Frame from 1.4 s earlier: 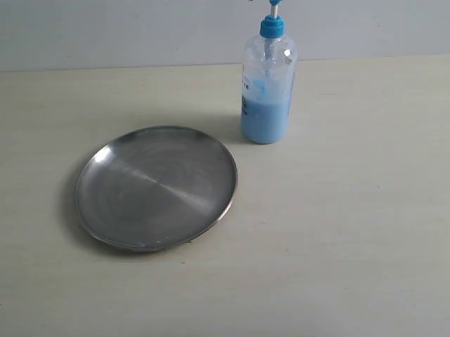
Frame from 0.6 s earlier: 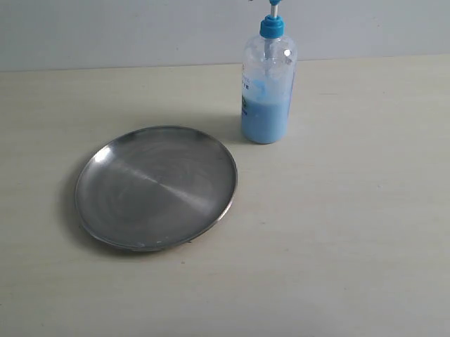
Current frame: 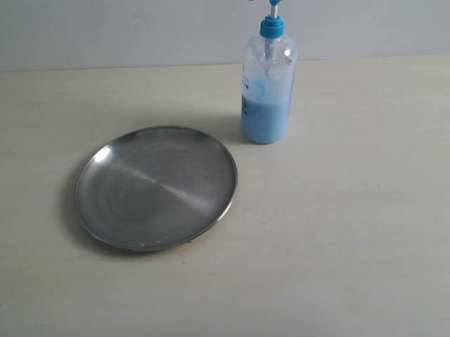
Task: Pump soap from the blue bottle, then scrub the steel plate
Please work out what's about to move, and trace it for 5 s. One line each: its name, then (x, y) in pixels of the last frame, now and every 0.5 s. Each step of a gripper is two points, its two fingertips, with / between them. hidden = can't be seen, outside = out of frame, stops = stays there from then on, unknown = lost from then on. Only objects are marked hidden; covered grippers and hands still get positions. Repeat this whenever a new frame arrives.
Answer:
robot's right gripper: outside outside outside outside outside outside outside outside outside outside (393, 127)/(393, 127)

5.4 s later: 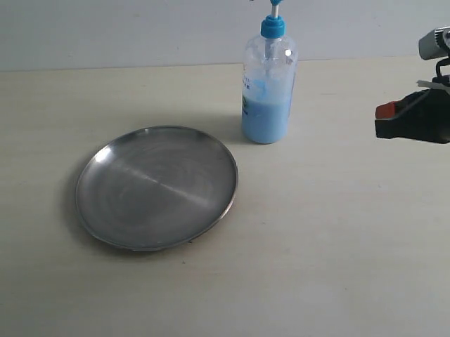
robot's right gripper: (379, 120)/(379, 119) (343, 124)/(343, 124) (346, 137)/(346, 137) (317, 120)/(325, 117) (265, 115)/(318, 90) (250, 83)/(301, 61) (237, 79)/(286, 61) (237, 84)/(284, 65) (227, 80)/(273, 61) (232, 81)/(270, 65) (239, 79)/(279, 61)

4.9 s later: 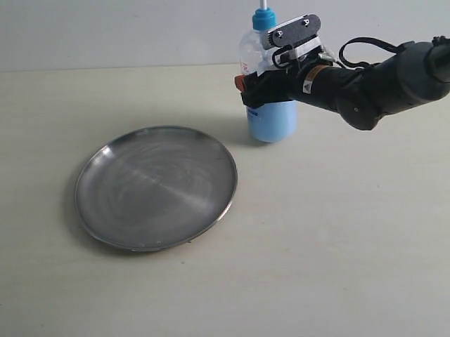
blue soap pump bottle: (267, 78) (248, 84) (230, 90) (227, 93) (226, 93) (225, 92) (224, 87) (224, 91) stops
robot's right gripper: (238, 81)/(278, 63) (207, 94)/(246, 62) (203, 98)/(242, 68) (200, 99)/(238, 67) (199, 102)/(237, 70) (199, 102)/(237, 70) (197, 95)/(236, 63) (198, 100)/(236, 68) stops

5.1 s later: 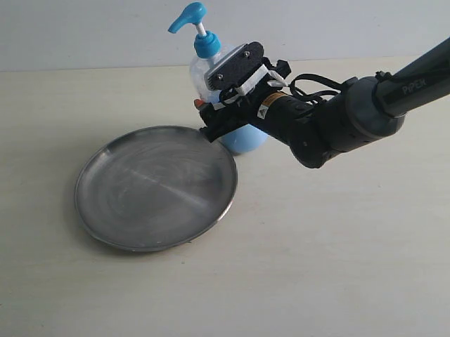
robot's left gripper: outside outside outside outside outside outside outside (73, 21)/(73, 21) outside (192, 17)/(192, 18) (187, 30)/(187, 30)

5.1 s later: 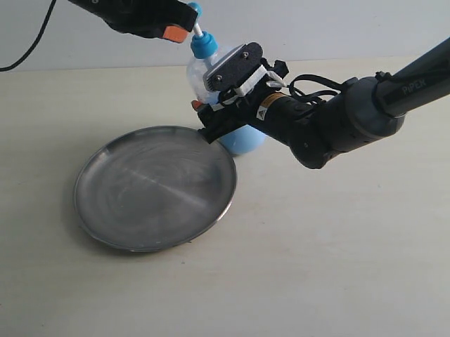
robot's left gripper: (186, 30)/(187, 30) outside outside outside outside outside outside outside (203, 4)/(204, 4) (202, 27)/(202, 27) (211, 33)/(211, 33)

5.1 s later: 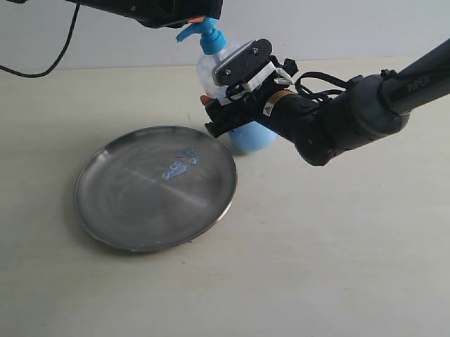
blue soap pump bottle: (233, 93) (224, 92) (247, 85) (247, 88) (247, 89) (248, 89) (254, 88) stops
robot's left gripper: (212, 31)/(212, 31) outside outside (118, 38)/(119, 38) (114, 61)/(115, 61) (115, 57)/(116, 57) (115, 55)/(116, 55) (115, 55)/(116, 55) (115, 54)/(116, 54) (122, 74)/(123, 74) (146, 147)/(146, 148)
robot's right gripper: (202, 100)/(240, 69) (196, 101)/(234, 69) (217, 84)/(260, 65) (216, 87)/(258, 70) (216, 87)/(258, 69) (217, 84)/(263, 66) (223, 51)/(278, 36) (228, 42)/(287, 25) (249, 68)/(306, 47) (334, 82)/(335, 82) (376, 24)/(377, 24)

